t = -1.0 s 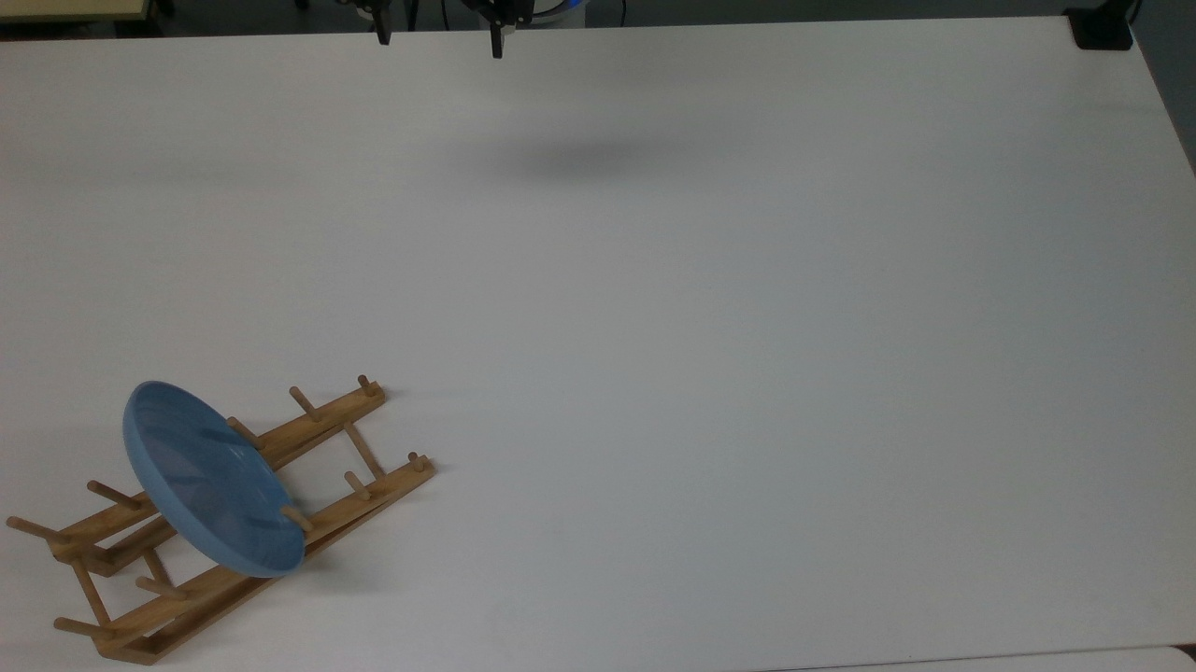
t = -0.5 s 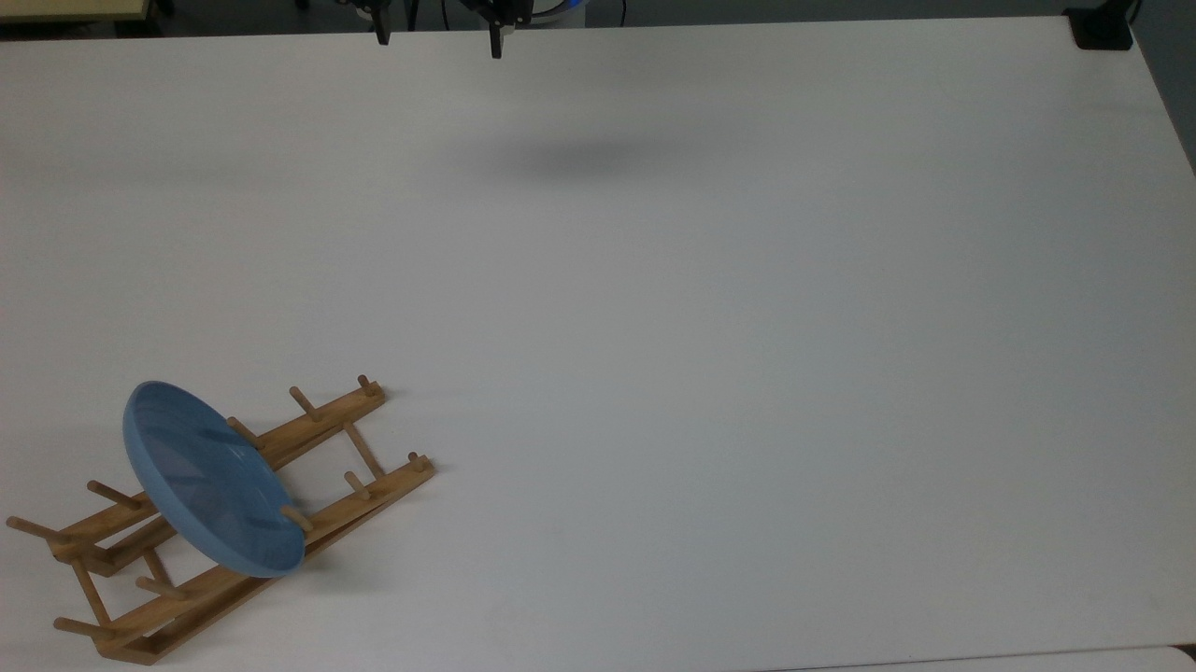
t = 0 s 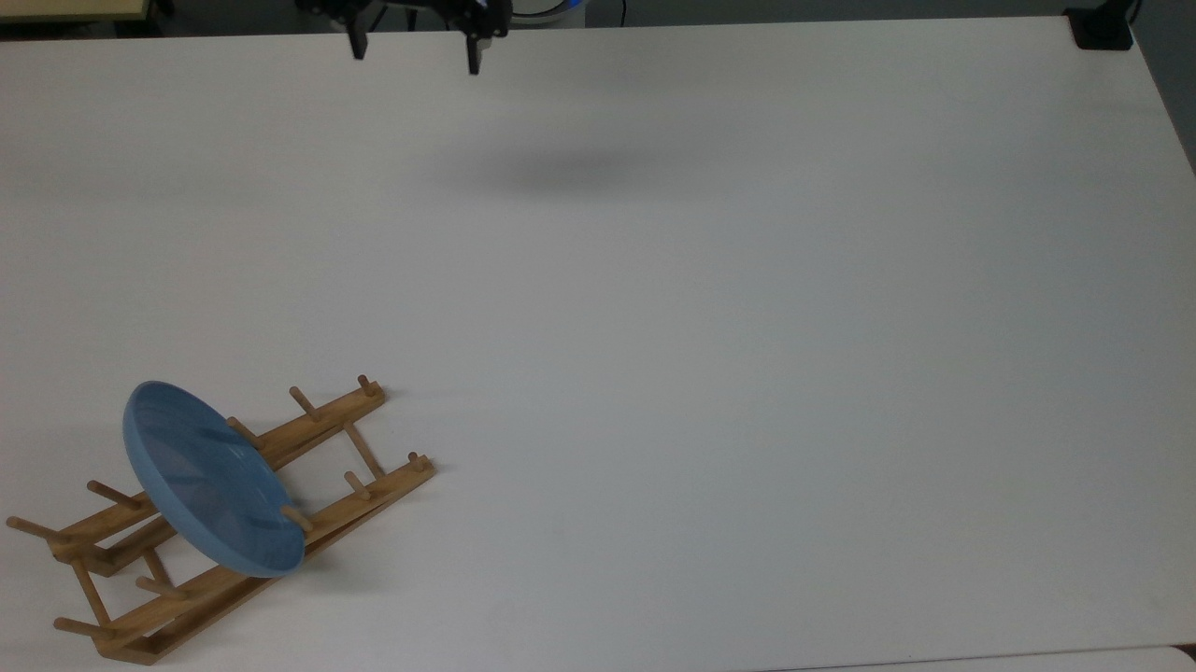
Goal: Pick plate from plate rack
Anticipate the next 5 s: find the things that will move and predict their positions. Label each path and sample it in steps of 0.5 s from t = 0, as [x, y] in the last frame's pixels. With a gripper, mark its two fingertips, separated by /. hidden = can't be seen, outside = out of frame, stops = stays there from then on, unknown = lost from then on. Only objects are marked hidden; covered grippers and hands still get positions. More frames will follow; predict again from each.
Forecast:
blue plate: [215, 480] [215, 480] [215, 480] [215, 480] [214, 480] [214, 480] [211, 481] [197, 477] [185, 466] [190, 452] [277, 444]
gripper: [364, 59]/[468, 72] [243, 168]/[348, 191] [123, 257]/[232, 289] [90, 335]/[184, 365] [103, 379]/[158, 397] [113, 386]/[140, 395] [119, 394]/[141, 401] [121, 396]/[128, 398] [72, 376]/[79, 378] [64, 361]/[70, 364] [184, 373]/[190, 375]

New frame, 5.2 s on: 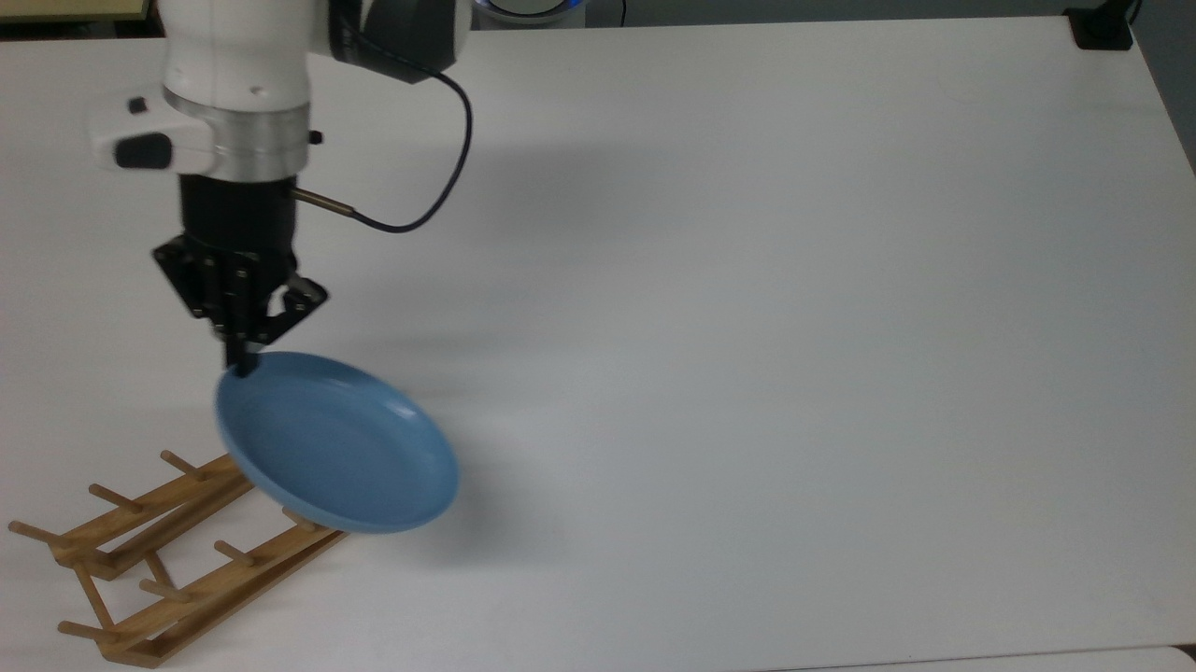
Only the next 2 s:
blue plate: [336, 442] [466, 347] [536, 228] [567, 186] [569, 202]
gripper: [236, 371]/[241, 373] [380, 329]/[386, 329] [447, 236]/[451, 233] [496, 229]/[499, 227] [494, 259]/[507, 250]

